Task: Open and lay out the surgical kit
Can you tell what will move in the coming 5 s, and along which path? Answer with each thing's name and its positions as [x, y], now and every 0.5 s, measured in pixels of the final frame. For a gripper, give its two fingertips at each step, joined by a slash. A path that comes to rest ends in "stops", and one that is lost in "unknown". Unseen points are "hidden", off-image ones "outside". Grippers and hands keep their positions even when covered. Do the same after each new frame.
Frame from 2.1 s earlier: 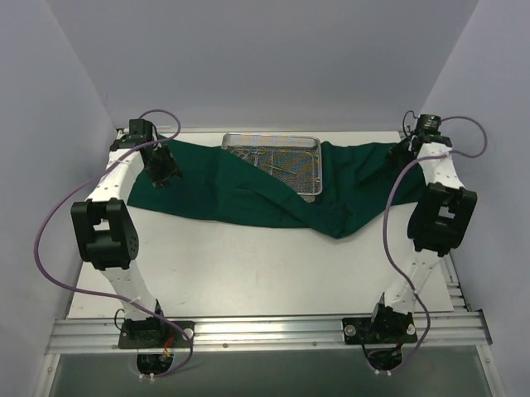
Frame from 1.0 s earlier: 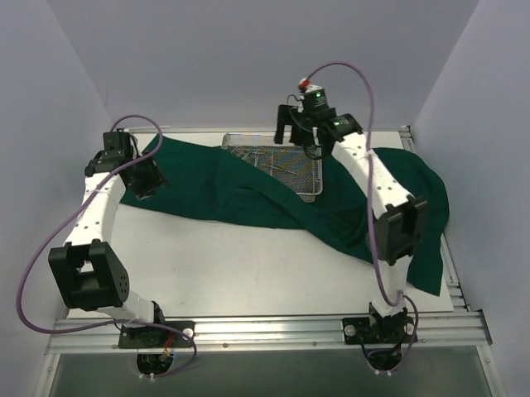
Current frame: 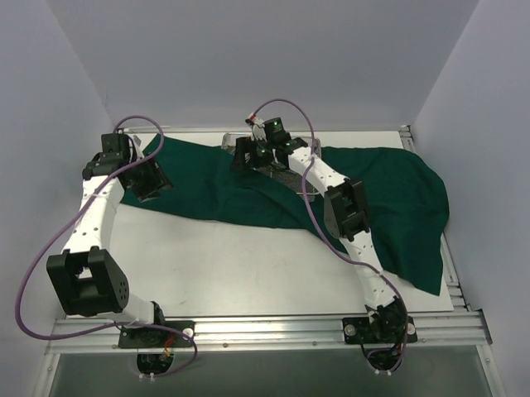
green surgical cloth: [308, 203] [308, 203] [308, 203] [303, 206] [283, 218] [262, 229] [255, 233] [255, 233] [255, 233] [256, 233] [263, 234]
wire mesh tray: [272, 166] [272, 166] [272, 166] [271, 168] [266, 173] [262, 179] [261, 181] stops
metal tweezers: [280, 169] [280, 169] hidden hidden hidden [270, 181] stops
left gripper: [151, 202]/[172, 188] [149, 202]/[171, 188] [139, 202]/[161, 189] [118, 200]/[138, 185] [131, 203]/[151, 191] [145, 206]/[164, 197] [137, 182]/[165, 175] [137, 178]/[161, 174] [140, 175]/[158, 174] [154, 179]/[158, 179] [165, 194]/[169, 192]
right gripper: [233, 170]/[253, 170] [235, 172]/[248, 172] [224, 177]/[229, 178] [204, 182]/[211, 184] [245, 168]/[259, 172] [286, 153]/[307, 159] [302, 158]/[326, 164] [301, 173]/[327, 178] [300, 185]/[327, 189] stops

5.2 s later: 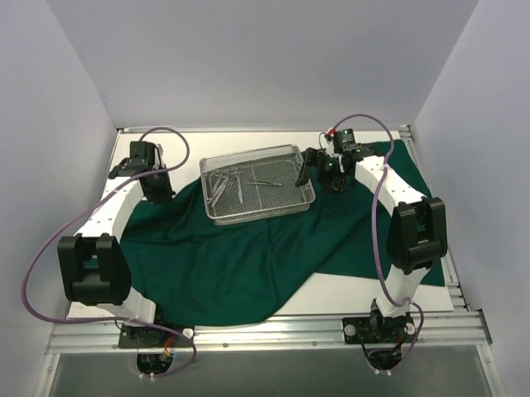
left gripper: [169, 200]/[174, 198] [156, 212]/[166, 208] [143, 224]/[158, 218] [135, 234]/[153, 224] [134, 240]/[151, 228] [141, 243]/[149, 238] [134, 222]/[138, 219] [125, 188]/[129, 186] [126, 173]/[130, 171] [127, 178]/[139, 173] [135, 191]/[155, 182]
right gripper: [297, 185]/[324, 189] [296, 180]/[322, 186] [295, 175]/[321, 182] [293, 173]/[320, 180] [293, 174]/[319, 181] [294, 173]/[320, 180] [297, 170]/[322, 178] [309, 163]/[332, 171] [318, 159]/[337, 164] [331, 159]/[343, 163] [337, 164]/[345, 167]

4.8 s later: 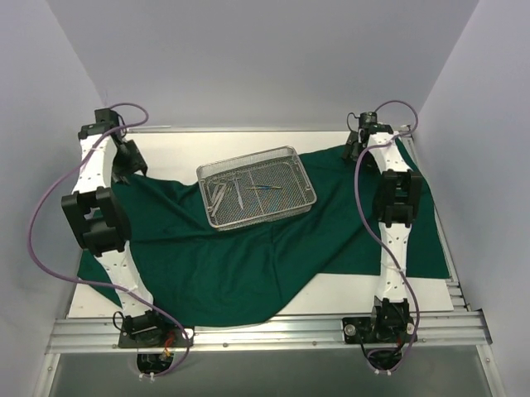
green surgical cloth: [259, 230] [261, 231] [262, 225] [262, 219] [263, 214] [263, 214] [264, 214] [265, 214] [265, 214] [264, 215] [261, 216]
wire mesh tray: [256, 189] [260, 189] [261, 182] [263, 175] [265, 170] stops
metal tweezers: [264, 187] [268, 188] [270, 182] [272, 176] [274, 170] stops
left gripper: [127, 184]/[146, 175] [150, 204]/[172, 198] [152, 196]/[172, 189] [153, 187]/[171, 180] [143, 185]/[160, 179] [126, 202]/[146, 191] [123, 227]/[142, 213] [128, 243]/[144, 230] [128, 240]/[138, 233] [120, 241]/[124, 238] [89, 260]/[106, 248]
right gripper: [344, 160]/[351, 163] [324, 173]/[332, 175] [329, 166]/[338, 169] [335, 159]/[344, 163] [349, 152]/[358, 156] [322, 160]/[343, 165] [313, 178]/[337, 182] [316, 197]/[341, 201] [315, 195]/[340, 200] [308, 198]/[333, 200] [294, 206]/[320, 204]

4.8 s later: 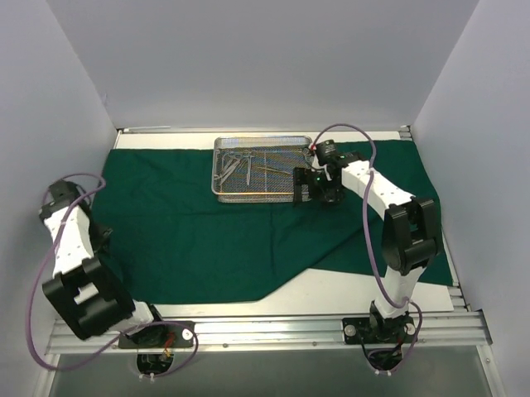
green surgical cloth: [262, 216] [259, 217] [258, 218] [258, 218] [258, 218] [259, 218] [264, 222] [264, 222] stops
left gripper: [104, 251]/[109, 246] [60, 278]/[99, 251] [118, 236]/[140, 220] [154, 229]/[175, 214] [154, 223]/[176, 209] [153, 223]/[175, 208] [149, 221]/[171, 205] [146, 218]/[168, 203] [143, 218]/[165, 203] [147, 206]/[170, 190] [187, 173]/[209, 161]
right gripper: [296, 205]/[322, 203] [290, 207]/[317, 204] [331, 209]/[354, 218] [353, 235]/[373, 246] [358, 237]/[377, 247] [363, 240]/[370, 245] [387, 242]/[397, 249] [358, 221]/[382, 235] [340, 239]/[364, 251] [324, 172]/[348, 177] [307, 162]/[331, 164]

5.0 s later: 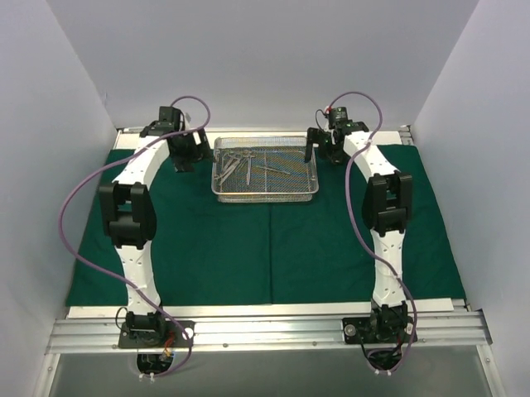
wire mesh tray: [265, 170] [265, 169] [262, 167] [261, 186] [262, 201] [263, 215] [264, 229] [265, 242] stops
metal tweezers: [274, 170] [274, 169] [271, 168] [272, 185] [273, 200] [273, 214] [274, 228] [274, 242] stops
left gripper: [190, 171]/[211, 160] [208, 180]/[224, 175] [210, 176]/[218, 174] [204, 195]/[209, 194] [200, 204]/[209, 203] [196, 212]/[211, 210] [193, 219]/[213, 217] [190, 226]/[215, 224] [188, 229]/[215, 227] stops
right gripper: [306, 162]/[330, 164] [307, 166]/[325, 167] [307, 164]/[316, 165] [312, 183]/[318, 183] [302, 196]/[309, 195] [289, 208]/[299, 205] [277, 219]/[289, 215] [265, 231]/[278, 226] [266, 249]/[278, 242] [272, 252]/[281, 246] [272, 251]/[281, 246]

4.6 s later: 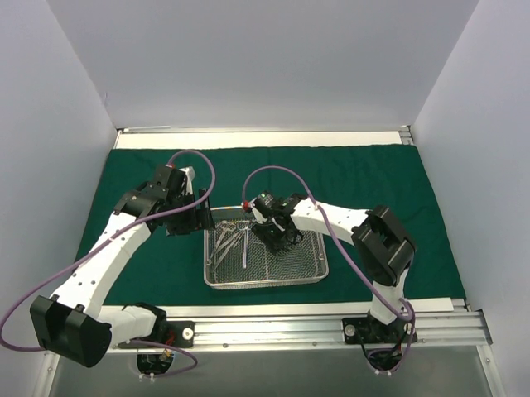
metal tweezers: [274, 246] [273, 245] [272, 244] [272, 244] [276, 235] [280, 185] [314, 155] [330, 170] stops
left gripper: [186, 232]/[213, 229] [186, 232]/[212, 229] [185, 232]/[211, 229] [185, 232]/[210, 229] [185, 231]/[211, 229] [188, 229]/[214, 226] [194, 224]/[220, 221] [196, 219]/[221, 216] [194, 217]/[219, 214] [192, 217]/[217, 214] [189, 218]/[214, 214]
right gripper: [272, 252]/[282, 246] [272, 251]/[281, 245] [272, 250]/[281, 244] [272, 249]/[279, 244] [275, 236]/[278, 234] [279, 188]/[283, 187] [312, 156]/[316, 156] [327, 170]/[331, 170] [320, 170]/[327, 170] [280, 179]/[297, 177] [246, 209]/[263, 204]

